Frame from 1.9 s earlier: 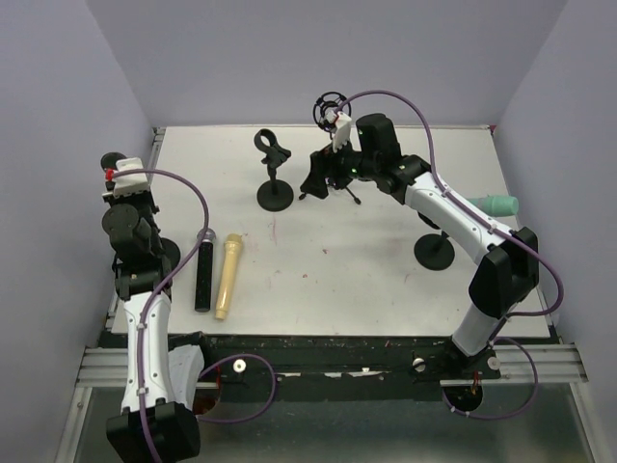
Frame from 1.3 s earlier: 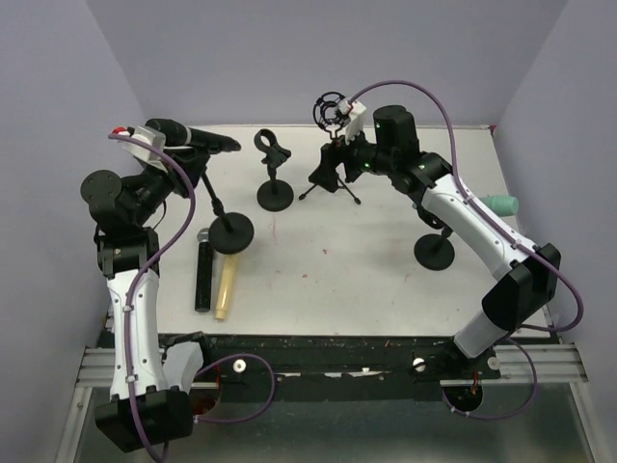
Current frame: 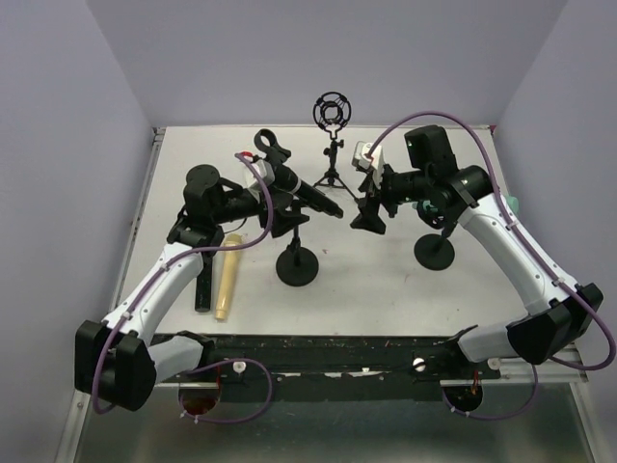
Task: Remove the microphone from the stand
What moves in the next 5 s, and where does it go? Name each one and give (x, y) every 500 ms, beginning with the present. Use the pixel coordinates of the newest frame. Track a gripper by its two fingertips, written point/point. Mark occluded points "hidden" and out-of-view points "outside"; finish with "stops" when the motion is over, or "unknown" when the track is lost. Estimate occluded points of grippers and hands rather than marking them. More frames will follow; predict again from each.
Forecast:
black handheld microphone: (306, 190) (303, 190) (303, 190) (321, 159) (339, 127) (351, 104) (336, 108) (322, 108) (324, 115) (321, 116) (311, 110)
robot's left gripper: (299, 187)/(310, 216) (285, 203)/(299, 231) (295, 198)/(303, 213) (303, 206)/(307, 214) (301, 207)/(305, 215) (301, 206)/(306, 217) (293, 156)/(312, 189) (309, 141)/(324, 165) (325, 141)/(329, 150) (322, 140)/(326, 150) (320, 132)/(330, 155)
robot's right gripper: (351, 223)/(359, 190) (318, 192)/(317, 156) (293, 200)/(288, 172) (284, 202)/(284, 190) (289, 183)/(292, 171) (330, 108)/(338, 94) (306, 106)/(312, 95) (299, 118)/(299, 105) (297, 124)/(297, 110) (305, 111)/(311, 95) (306, 117)/(310, 106)

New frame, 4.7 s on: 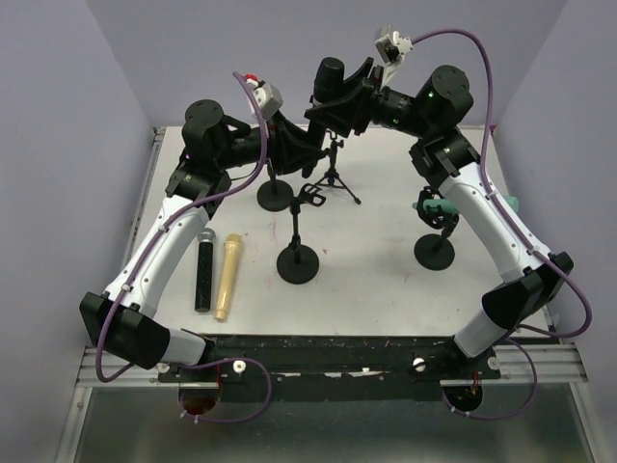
black handheld microphone: (320, 116) (304, 106) (289, 96) (186, 138) (164, 274) (179, 277) stops
black round-base clip stand: (298, 239) (298, 239) (298, 239) (298, 239) (298, 239) (298, 239) (298, 239) (298, 239) (298, 239) (304, 239) (329, 237)
robot's left gripper: (321, 141)/(325, 151) (323, 127)/(333, 150) (312, 117)/(318, 128) (158, 154)/(173, 159) (158, 277)/(170, 277) (176, 284)/(187, 284) (175, 285)/(190, 285) (165, 257)/(182, 257) (206, 225)/(225, 237) (248, 226)/(261, 245) (292, 234)/(299, 252)
robot's right gripper: (307, 109)/(311, 97) (306, 115)/(310, 104) (306, 129)/(311, 105) (317, 143)/(325, 118) (318, 145)/(326, 121) (319, 151)/(329, 127) (324, 165)/(334, 140) (329, 195)/(334, 164) (313, 210)/(310, 181) (305, 208)/(306, 194) (326, 196)/(334, 186)

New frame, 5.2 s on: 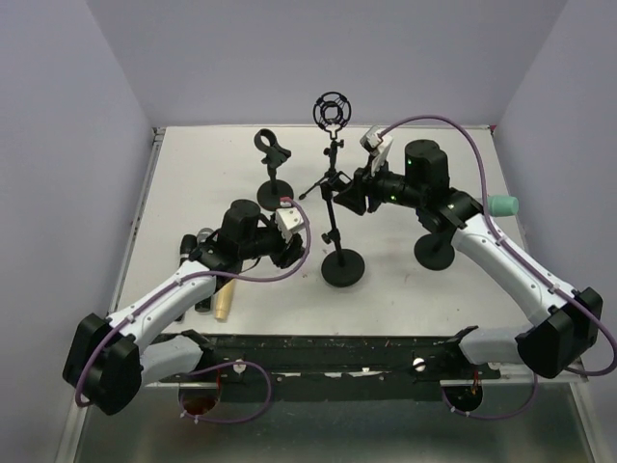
robot's left gripper: (302, 238)/(310, 252) (324, 238)/(328, 245) (335, 237)/(337, 240) (326, 238)/(331, 242) (325, 240)/(332, 242) (332, 237)/(333, 237) (334, 240)/(334, 240) (333, 239)/(333, 239) (322, 222)/(328, 227) (317, 229)/(319, 246) (324, 219)/(323, 229)
robot's right gripper: (334, 197)/(342, 188) (345, 200)/(355, 192) (346, 199)/(356, 191) (347, 200)/(357, 192) (346, 199)/(357, 192) (347, 200)/(357, 192) (349, 202)/(359, 194) (349, 201)/(359, 193) (347, 198)/(357, 190) (343, 195)/(353, 188) (342, 191)/(352, 186)

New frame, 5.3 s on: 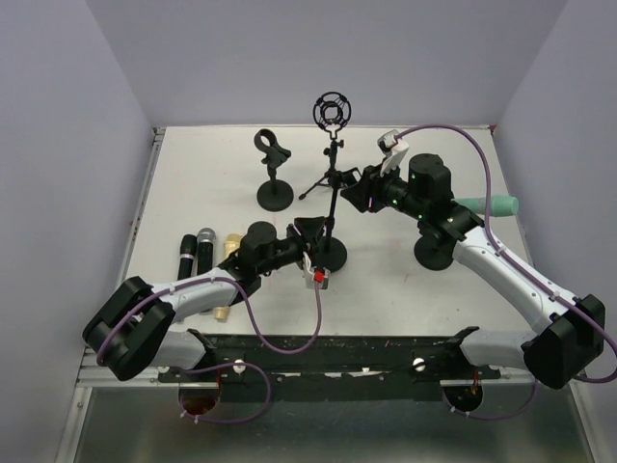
black round-base clip stand: (333, 227) (333, 226) (331, 223) (333, 224) (343, 230) (346, 227) (346, 227) (345, 226) (341, 218) (341, 220) (345, 227)
robot's left gripper: (325, 219)/(324, 229) (321, 221)/(319, 229) (323, 221)/(323, 221) (324, 220)/(324, 220) (328, 229)/(334, 231) (320, 225)/(322, 247) (335, 224)/(331, 243) (335, 219)/(334, 226) (333, 212)/(334, 221) (335, 225)/(338, 228) (337, 217)/(341, 235)
robot's right gripper: (342, 191)/(352, 185) (342, 191)/(352, 186) (344, 189)/(355, 184) (346, 190)/(356, 182) (351, 198)/(362, 189) (352, 196)/(363, 188) stops

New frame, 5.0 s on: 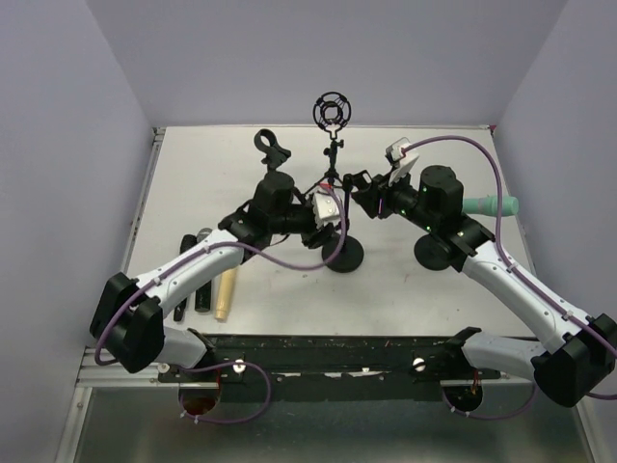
black round-base clip stand: (345, 227) (345, 226) (346, 224) (348, 221) (348, 221) (347, 220) (346, 219) (346, 221) (352, 224) (357, 224) (358, 224)
robot's left gripper: (336, 216)/(340, 234) (333, 220)/(335, 231) (337, 223)/(338, 229) (340, 223)/(340, 225) (340, 219)/(342, 227) (340, 221)/(342, 225) (338, 220)/(338, 220) (343, 224)/(343, 224) (345, 224)/(345, 219) (327, 227)/(333, 257) (346, 220)/(345, 243)

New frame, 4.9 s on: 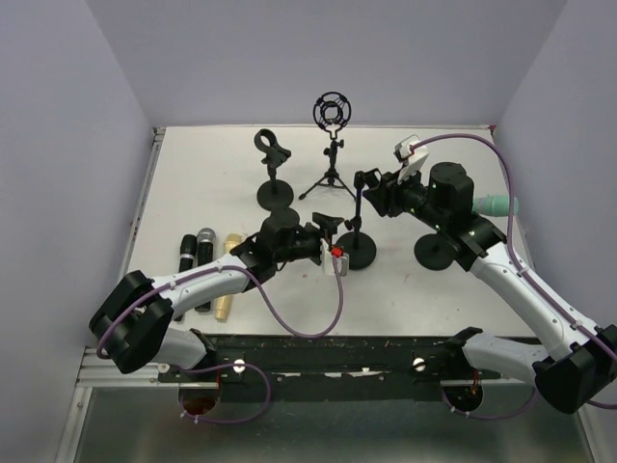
black round-base clip stand: (358, 224) (358, 224) (360, 218) (355, 209) (346, 205) (352, 220) (353, 226) (352, 234) (352, 234) (353, 233) (356, 224)
robot's left gripper: (344, 221)/(343, 244) (351, 220)/(349, 236) (351, 220)/(351, 221) (345, 203)/(346, 204) (341, 206)/(341, 206) (339, 201)/(350, 206) (338, 186)/(349, 197) (337, 192)/(348, 205) (322, 182)/(332, 206) (314, 189)/(326, 214) (308, 187)/(320, 211)
robot's right gripper: (364, 191)/(376, 184) (365, 190)/(376, 183) (366, 187)/(377, 180) (366, 181)/(378, 175) (365, 181)/(377, 175) (364, 183)/(375, 177) (361, 187)/(381, 173) (360, 189)/(378, 174) (349, 207)/(363, 191) (350, 213)/(358, 205) (358, 201)/(367, 193)

